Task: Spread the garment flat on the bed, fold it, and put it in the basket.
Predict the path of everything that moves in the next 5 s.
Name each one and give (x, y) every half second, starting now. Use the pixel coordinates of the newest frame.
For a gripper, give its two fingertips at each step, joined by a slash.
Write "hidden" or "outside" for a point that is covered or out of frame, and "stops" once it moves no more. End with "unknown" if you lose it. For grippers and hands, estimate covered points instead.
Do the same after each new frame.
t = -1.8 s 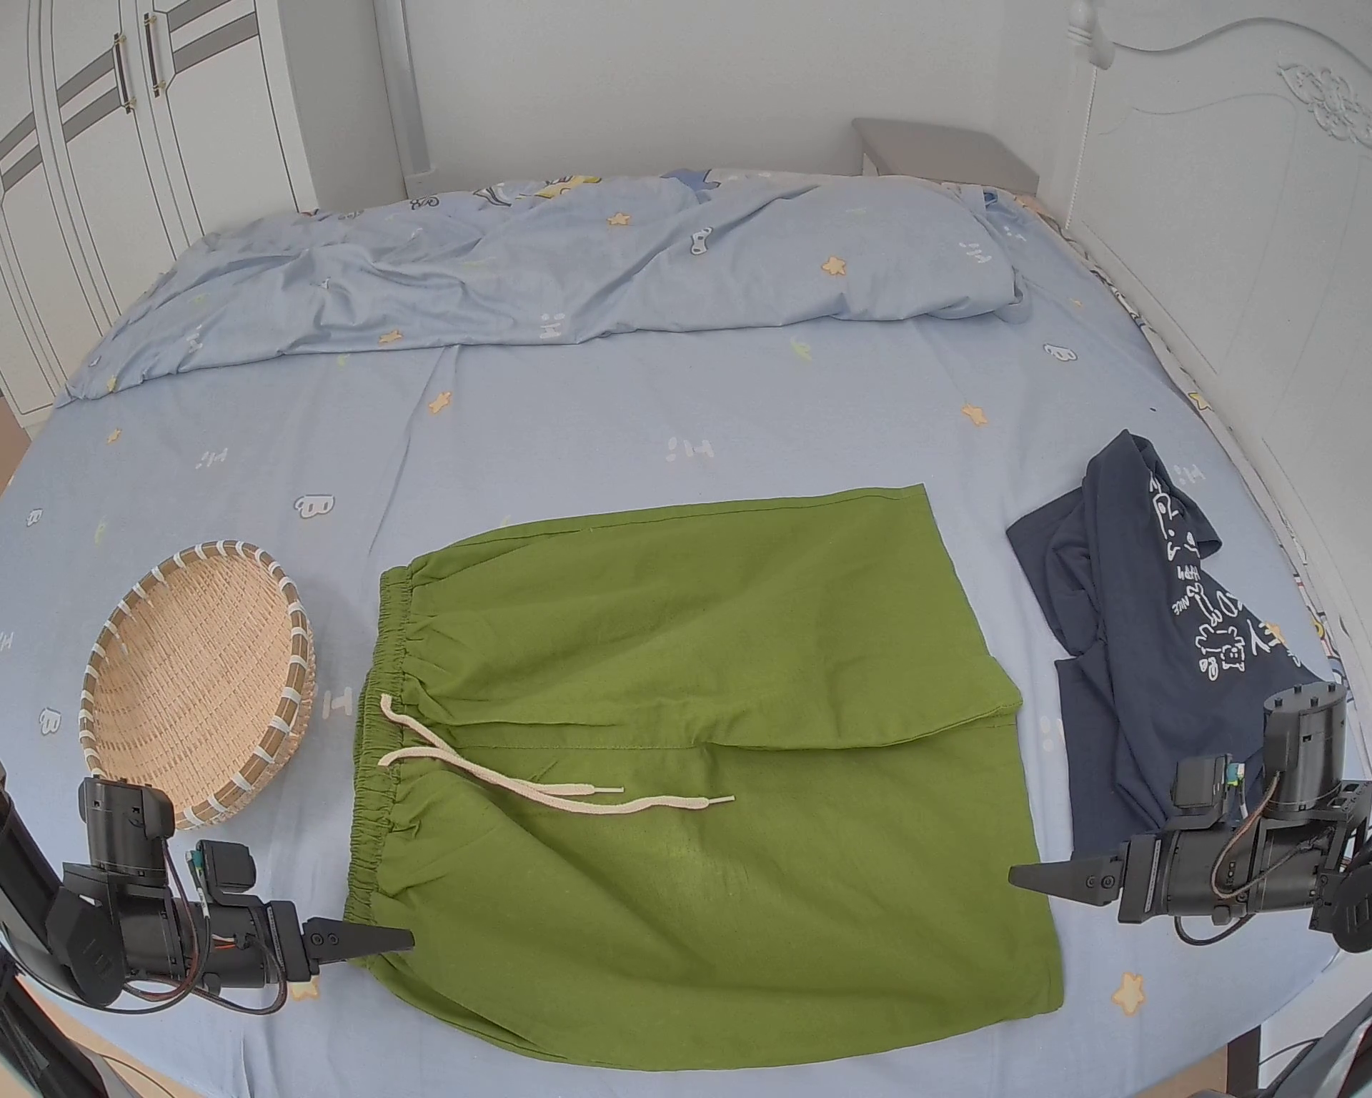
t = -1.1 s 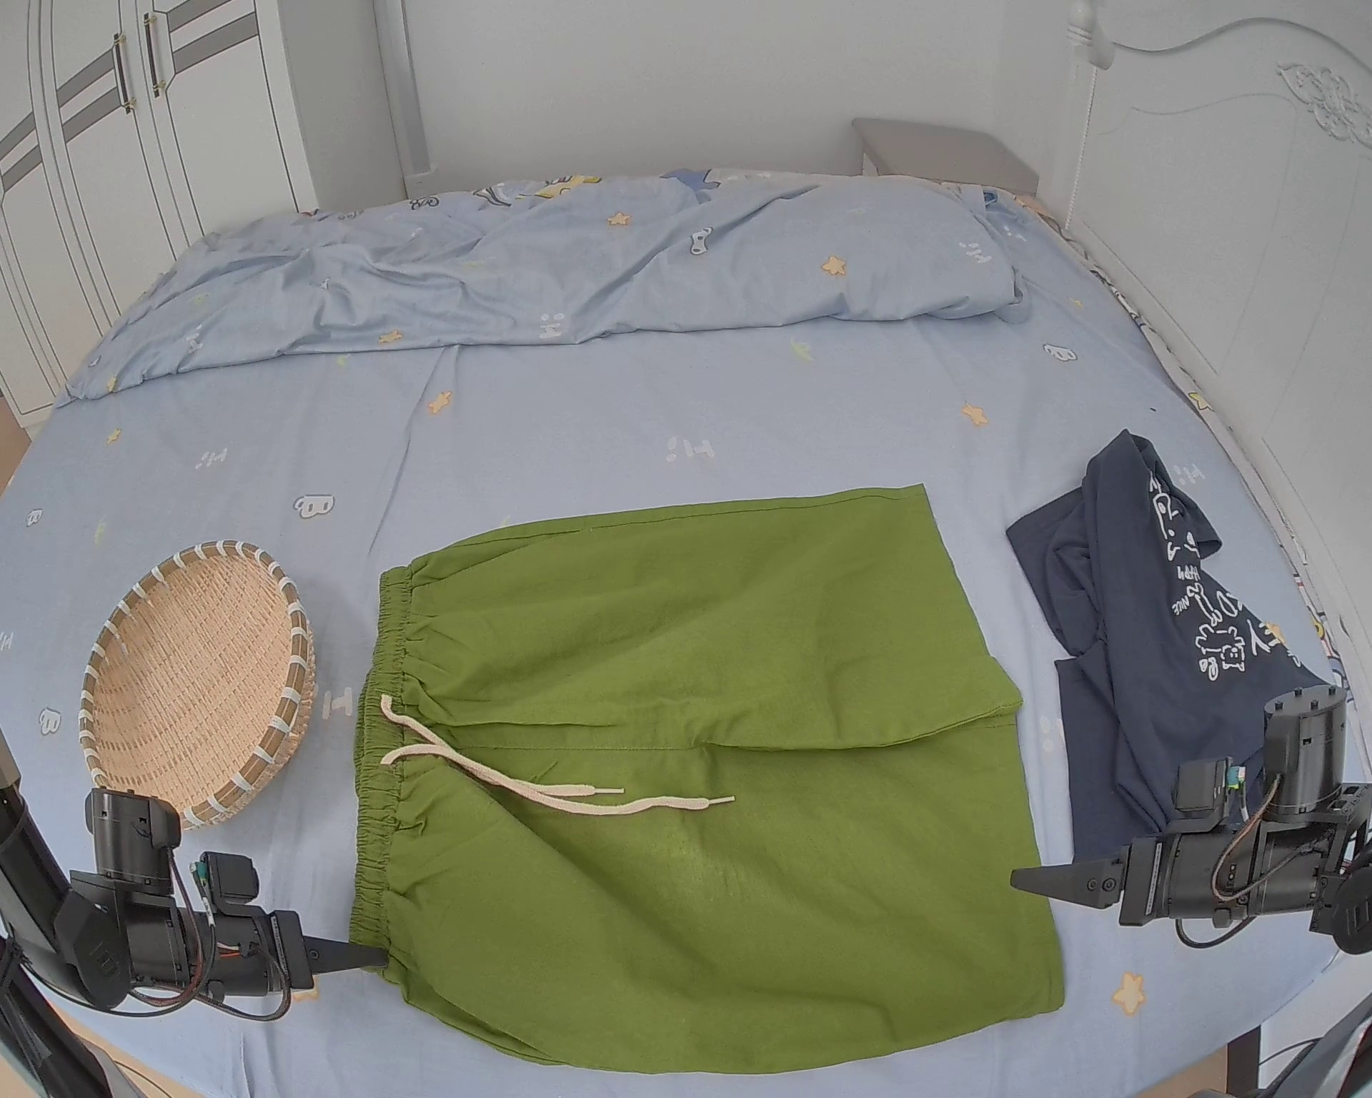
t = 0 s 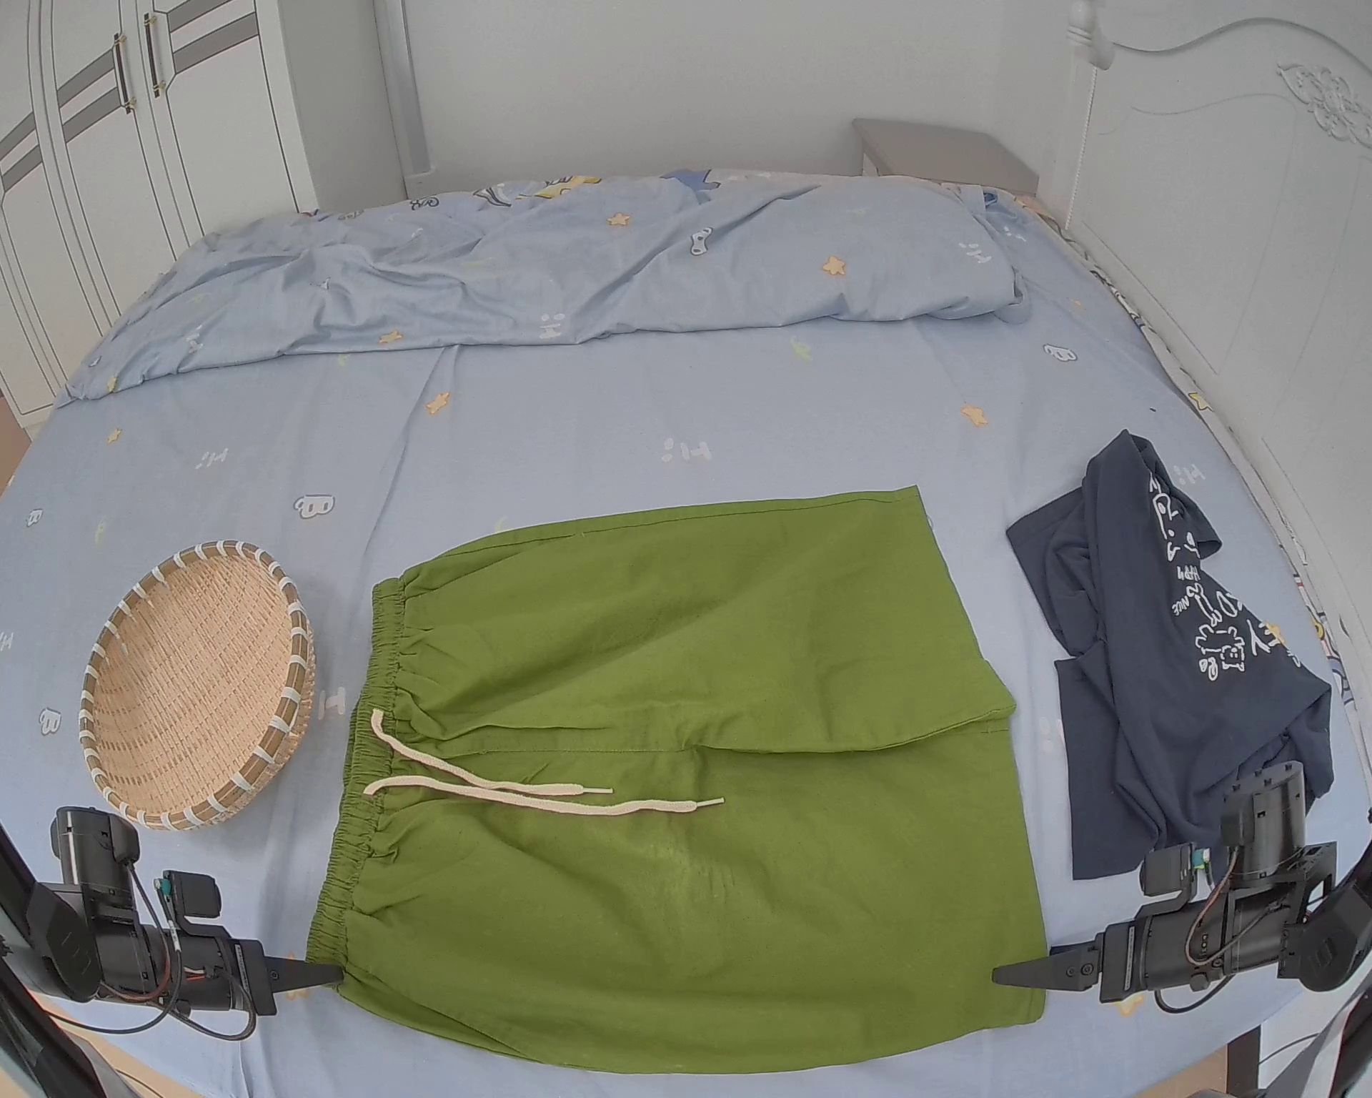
green shorts: (688, 789) (688, 789) (688, 789) (689, 790) (695, 802) (700, 820) (697, 809) (700, 750) (703, 702) (701, 685) (700, 668)
robot's left gripper: (326, 963)/(331, 964) (325, 961)/(331, 962) (325, 962)/(331, 962) (324, 961)/(330, 961) (321, 965)/(326, 965) (307, 1019)/(312, 1017) (287, 968)/(292, 964) (266, 826)/(270, 820) (269, 765)/(273, 758) (273, 685)/(276, 676) (289, 666)/(293, 656)
robot's right gripper: (989, 976)/(1044, 958) (964, 1019)/(1011, 1002) (948, 1020)/(995, 1003) (971, 1020)/(976, 1019) (999, 1040)/(1003, 1039) (1024, 1060)/(1028, 1057) (1058, 989)/(1061, 989) (1148, 837)/(1149, 838) (1150, 693)/(1151, 696) (1048, 499)/(1052, 507) (997, 456)/(1002, 463)

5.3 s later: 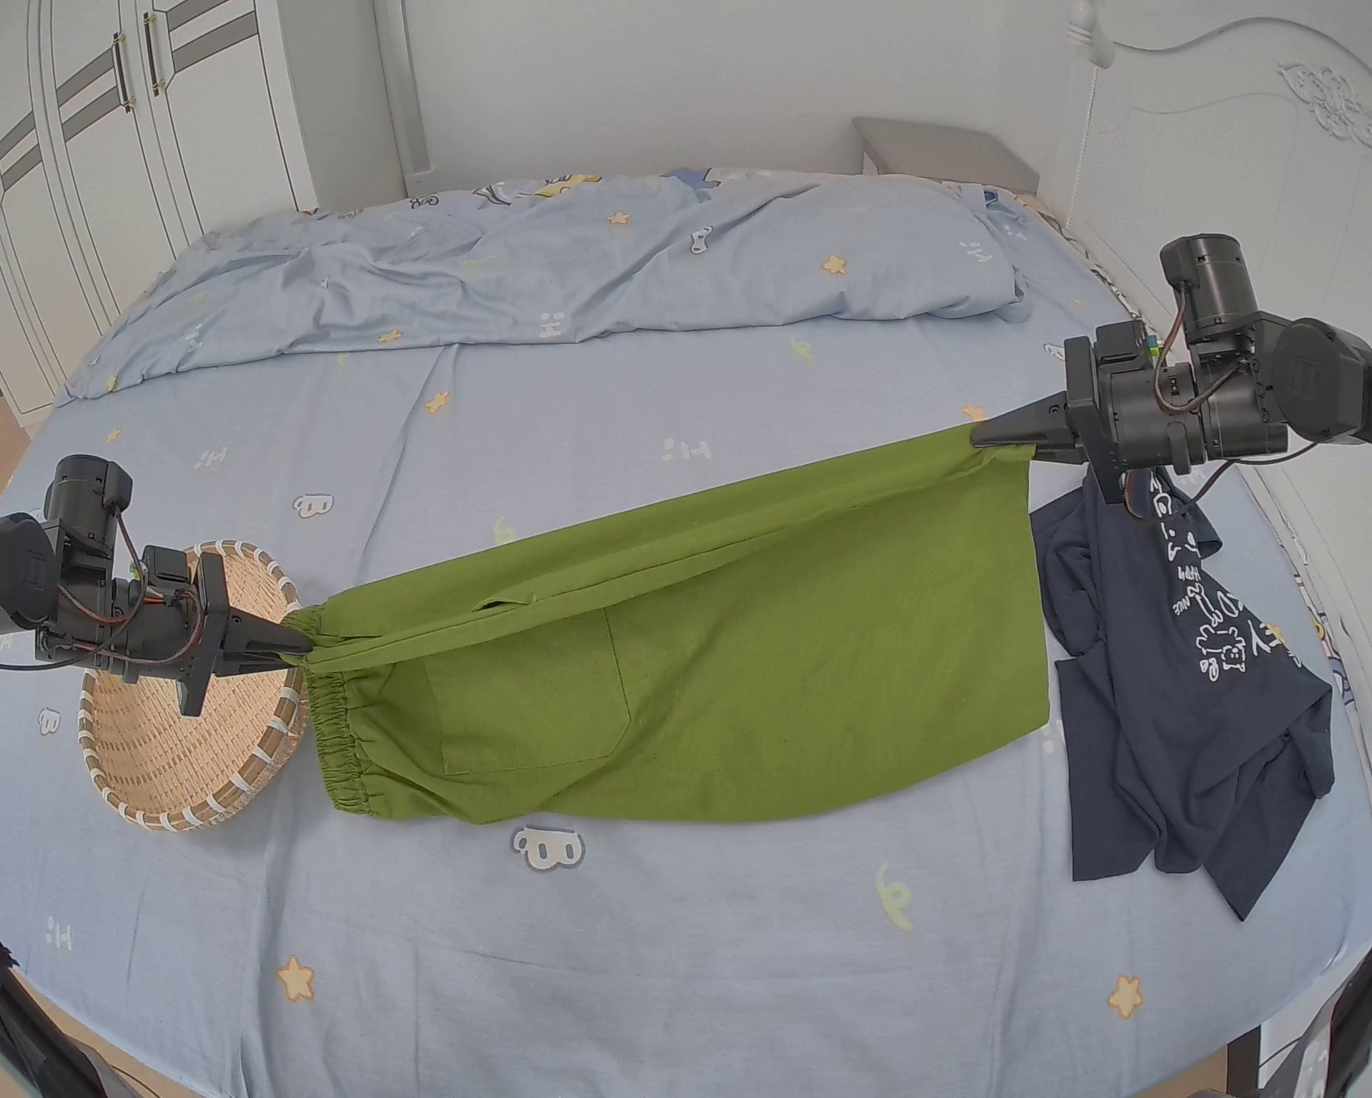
robot's left gripper: (296, 648)/(299, 639) (312, 625)/(316, 616) (320, 620)/(324, 612) (332, 617)/(337, 608) (339, 617)/(343, 609) (335, 633)/(362, 584) (343, 633)/(386, 558) (344, 588)/(379, 508) (336, 585)/(375, 511) (343, 630)/(385, 573) (330, 694)/(387, 653)
robot's right gripper: (975, 438)/(980, 446) (949, 444)/(954, 450) (932, 446)/(937, 452) (924, 465)/(929, 470) (913, 484)/(917, 489) (885, 487)/(919, 521) (866, 494)/(921, 547) (870, 503)/(926, 558) (913, 531)/(969, 591) (981, 559)/(1025, 617) (1016, 561)/(1052, 617)

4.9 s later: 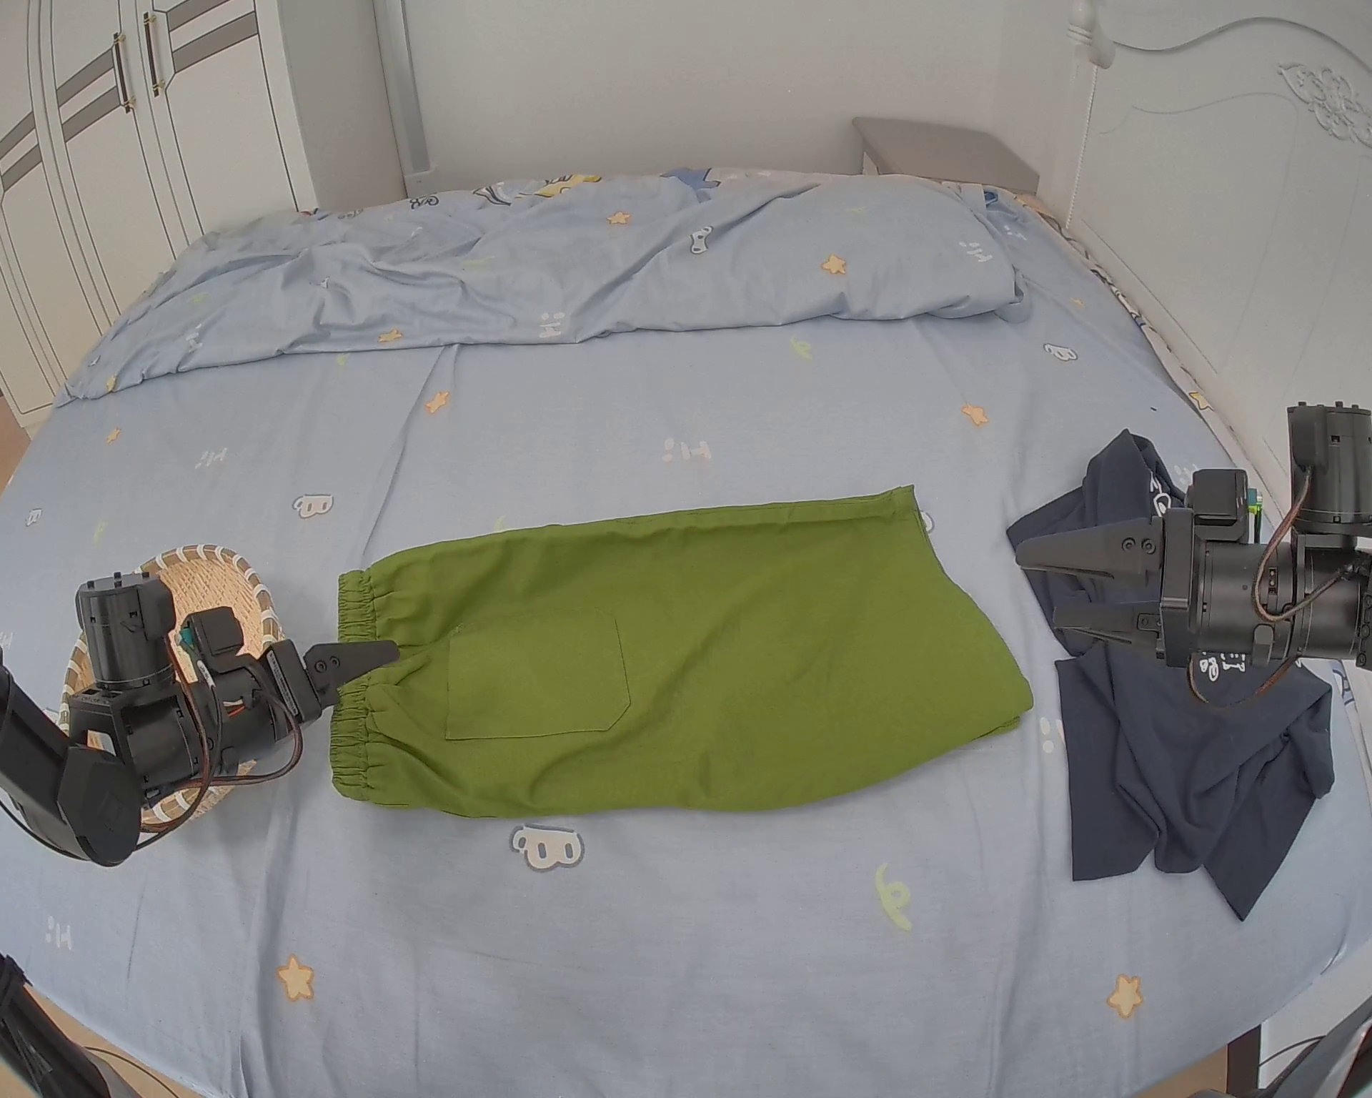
robot's left gripper: (331, 685)/(386, 643) (328, 696)/(389, 654) (359, 706)/(421, 669) (391, 708)/(438, 660) (412, 690)/(419, 682) (399, 672)/(404, 663) (379, 649)/(385, 641) stops
robot's right gripper: (1014, 558)/(1050, 615) (1011, 570)/(1046, 624) (1009, 572)/(1045, 625) (993, 555)/(1031, 609) (993, 541)/(1036, 591) (993, 627)/(1046, 648) (963, 661)/(1011, 683) (933, 683)/(975, 712) (929, 669)/(965, 707) (929, 683)/(956, 718) (947, 705)/(951, 710)

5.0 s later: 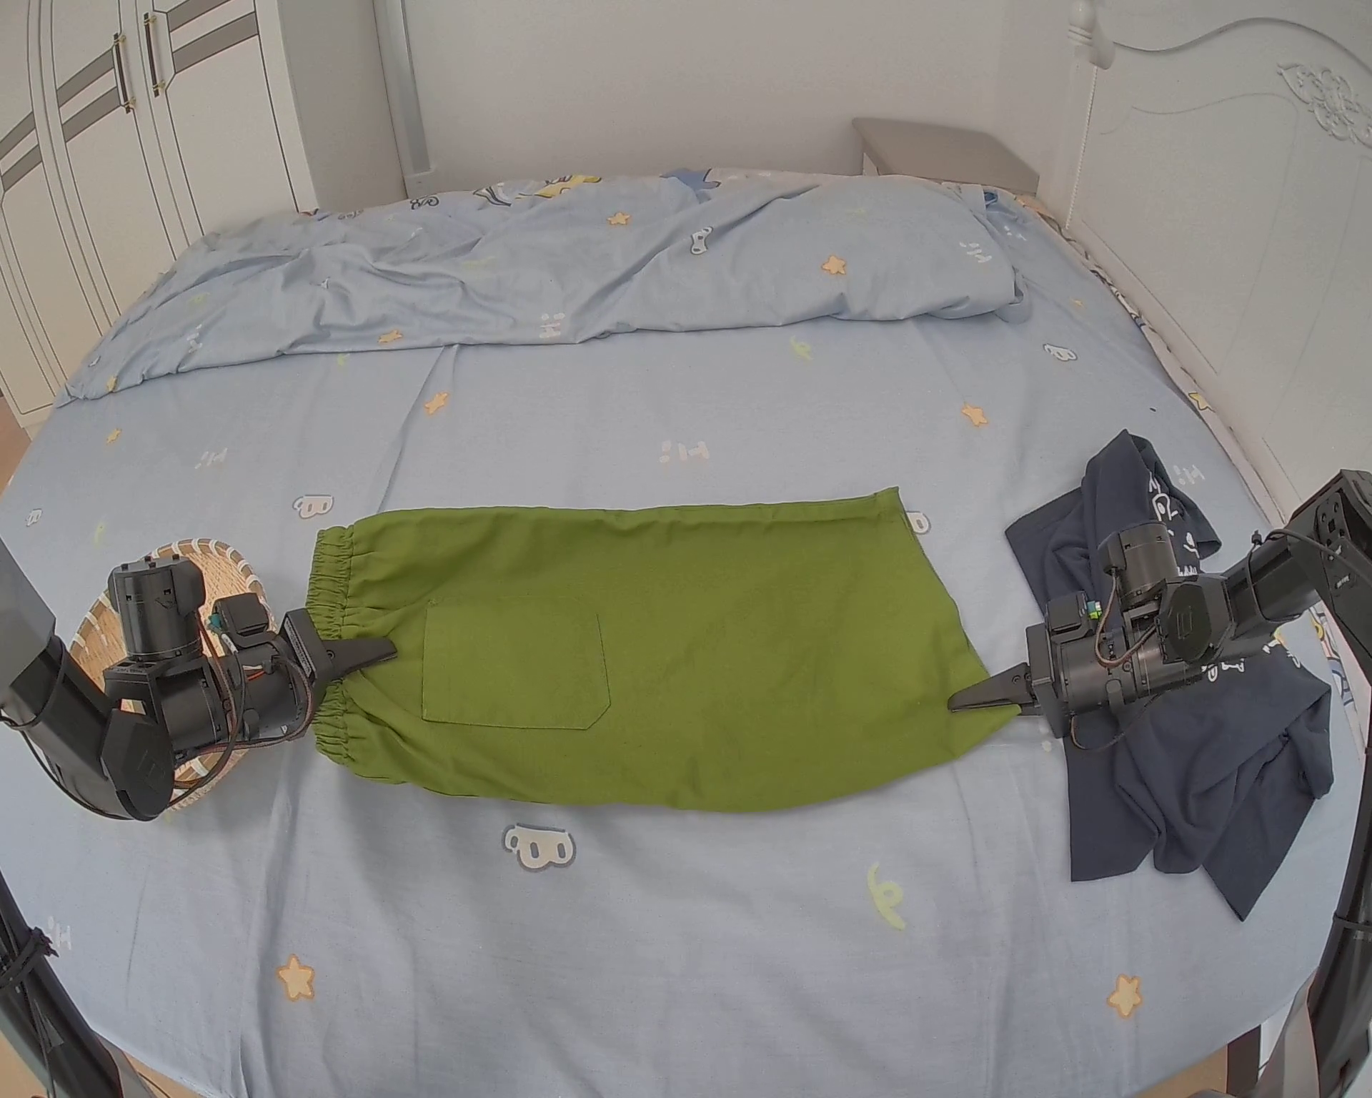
green shorts: (658, 652) (669, 688) (662, 800) (647, 877) (627, 892) (612, 888) (606, 874) (608, 862) (646, 862) (710, 867) (754, 887)
robot's left gripper: (376, 648)/(381, 640) (374, 667)/(379, 657) (330, 761)/(337, 754) (305, 856)/(311, 850) (300, 854)/(306, 849) (262, 843)/(269, 839) (249, 795)/(258, 791) (299, 733)/(310, 732) (447, 747)/(465, 751) (664, 773)/(688, 778) (794, 832)/(817, 836)
robot's right gripper: (947, 705)/(951, 710) (989, 706)/(992, 711) (1032, 871)/(1035, 874) (1011, 966)/(1013, 966) (992, 973)/(1019, 965) (1039, 799)/(1067, 798) (1055, 751)/(1079, 749) stops

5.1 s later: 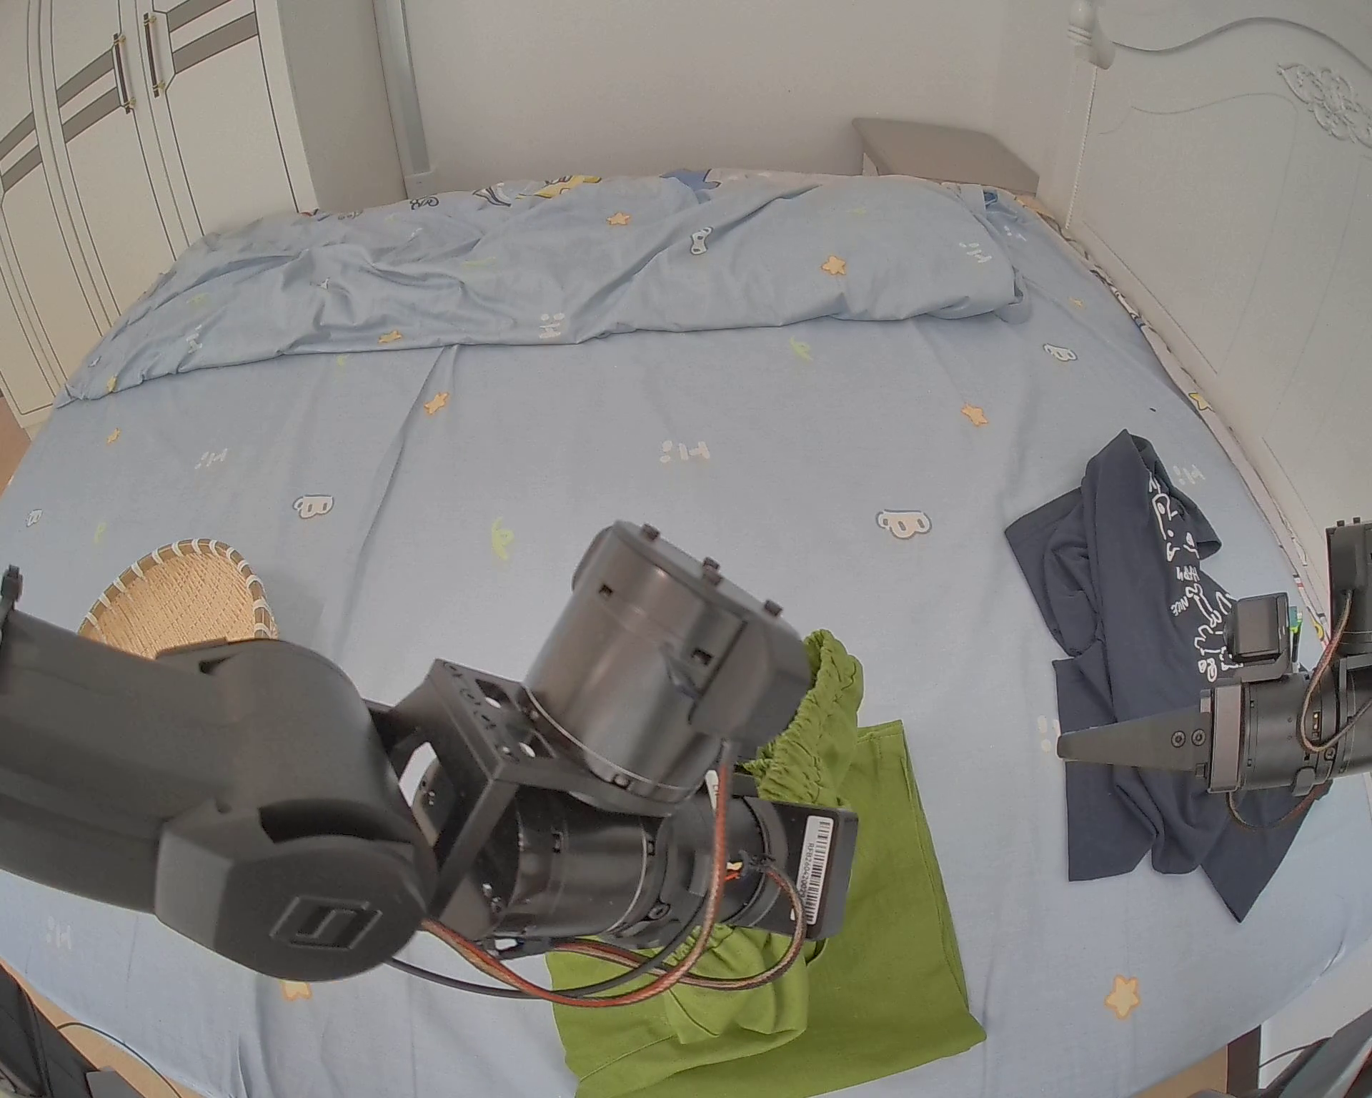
green shorts: (761, 892) (764, 897) (767, 902) (767, 903) (774, 903) (776, 903) (776, 903) (787, 901) (748, 862) (673, 792) (604, 752)
robot's left gripper: (801, 837)/(832, 842) (832, 833)/(1000, 832) (599, 796)/(714, 751) (520, 849)/(603, 833) (553, 880)/(638, 870) (589, 880)/(674, 872) (633, 905)/(720, 898) (694, 911)/(702, 909) (688, 871)/(696, 868) (631, 748)/(639, 742) (572, 702)/(580, 696)
robot's right gripper: (1055, 749)/(1085, 746) (1054, 754)/(1083, 750) (990, 830)/(1019, 800) (816, 975)/(876, 923) (849, 1062)/(910, 1012) (895, 1042)/(951, 1000) (899, 1034)/(954, 994) (904, 999)/(955, 961) (966, 747)/(1009, 761) (1032, 618)/(1060, 659) (1034, 626)/(1060, 667)

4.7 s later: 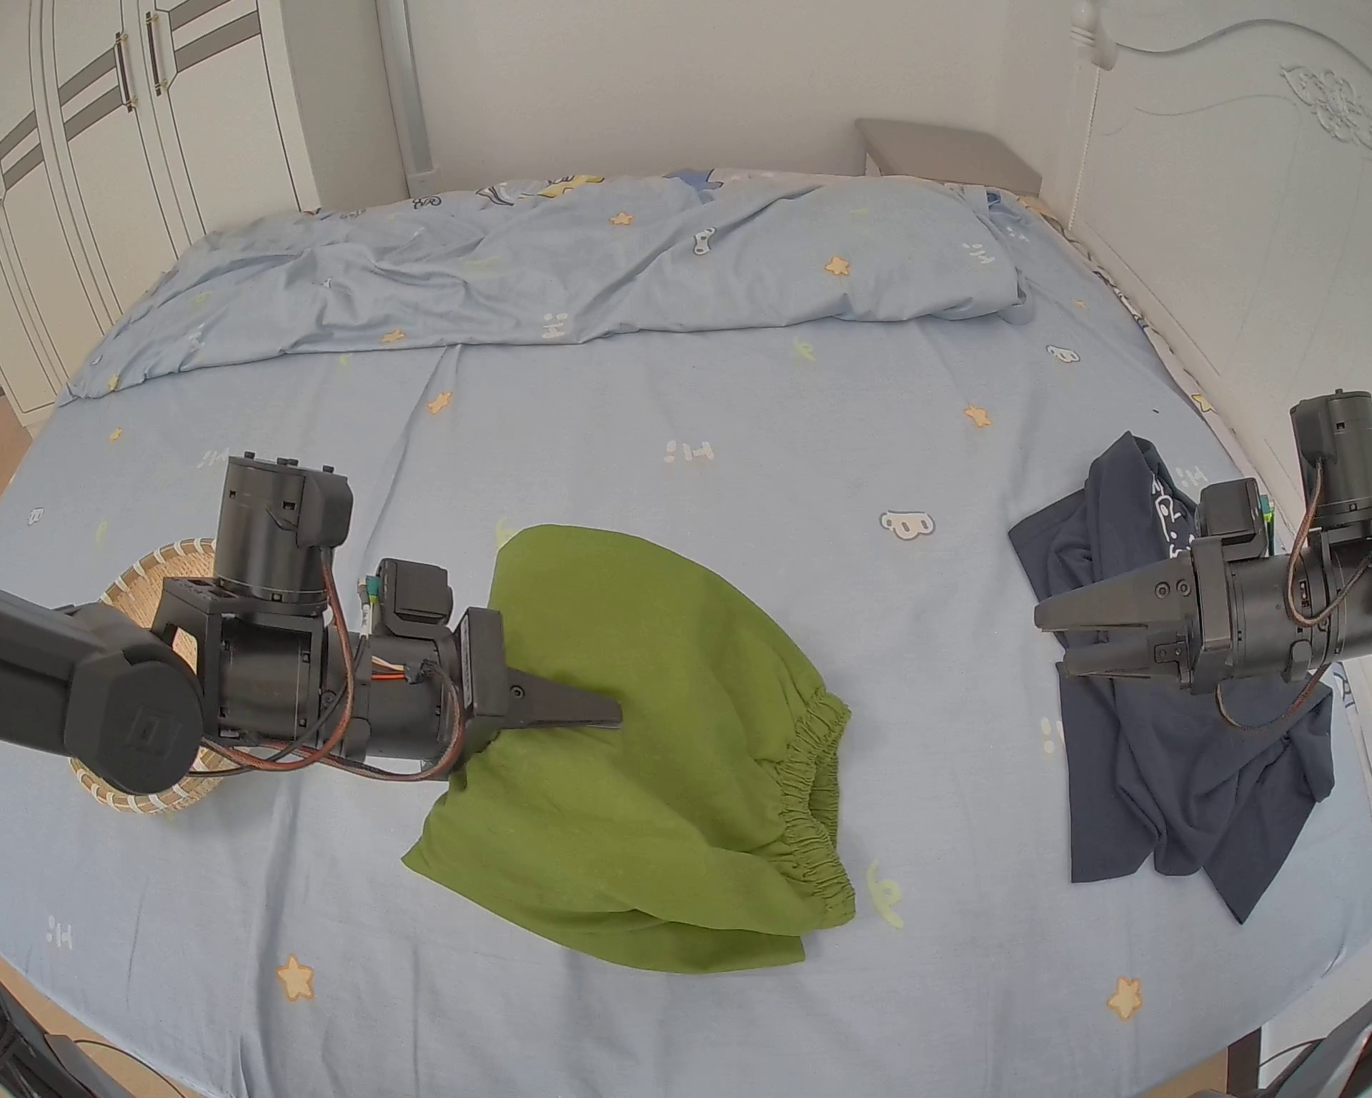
green shorts: (632, 755) (585, 751) (564, 724) (539, 667) (420, 547) (344, 590) (340, 659) (343, 688) stops
round wicker basket: (171, 678) (206, 684) (273, 696) (321, 711) stops
robot's left gripper: (603, 707)/(610, 701) (559, 699)/(567, 693) (547, 675)/(554, 669) (519, 603)/(526, 597) (365, 439)/(370, 431) (265, 506)/(269, 498) (256, 626)/(260, 618) (280, 699)/(286, 692) (292, 713)/(313, 693) (213, 692)/(288, 635) (149, 639)/(241, 587)
robot's right gripper: (1034, 620)/(1061, 661) (1038, 628)/(1063, 668) (1041, 634)/(1065, 674) (1049, 633)/(1071, 672) (1055, 629)/(1076, 668) (1056, 631)/(1076, 669) (1057, 638)/(1075, 674) (1049, 654)/(1068, 684) (1045, 661)/(1064, 689) (1044, 663)/(1063, 690) (1081, 686)/(1130, 674)

